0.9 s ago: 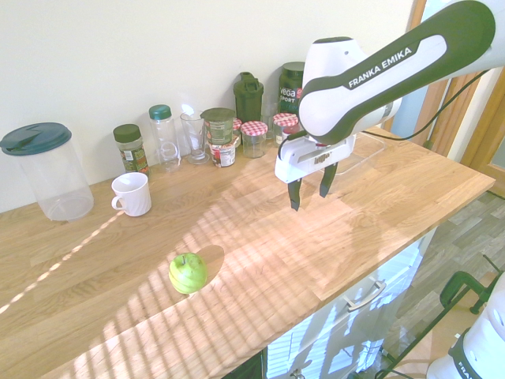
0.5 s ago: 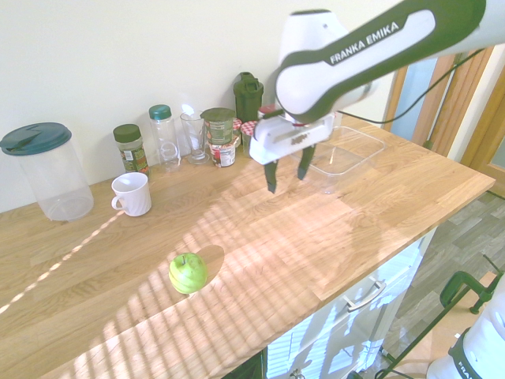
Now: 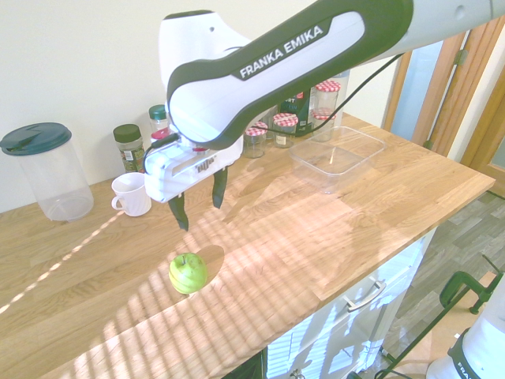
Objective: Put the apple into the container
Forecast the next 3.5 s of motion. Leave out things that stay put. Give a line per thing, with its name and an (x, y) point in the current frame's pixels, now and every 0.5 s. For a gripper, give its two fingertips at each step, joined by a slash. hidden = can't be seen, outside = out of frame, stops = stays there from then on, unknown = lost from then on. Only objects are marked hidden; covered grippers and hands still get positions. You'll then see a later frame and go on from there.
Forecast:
green apple: (188, 273) (188, 273) (188, 273) (188, 273) (191, 266) (200, 212) (283, 133) (337, 150)
robot gripper: (185, 230)/(217, 208) (163, 278)/(194, 246) (166, 284)/(195, 252) (172, 288)/(197, 256) (177, 283)/(198, 253) (185, 227)/(209, 200) (268, 140)/(295, 126) (324, 156)/(346, 144)

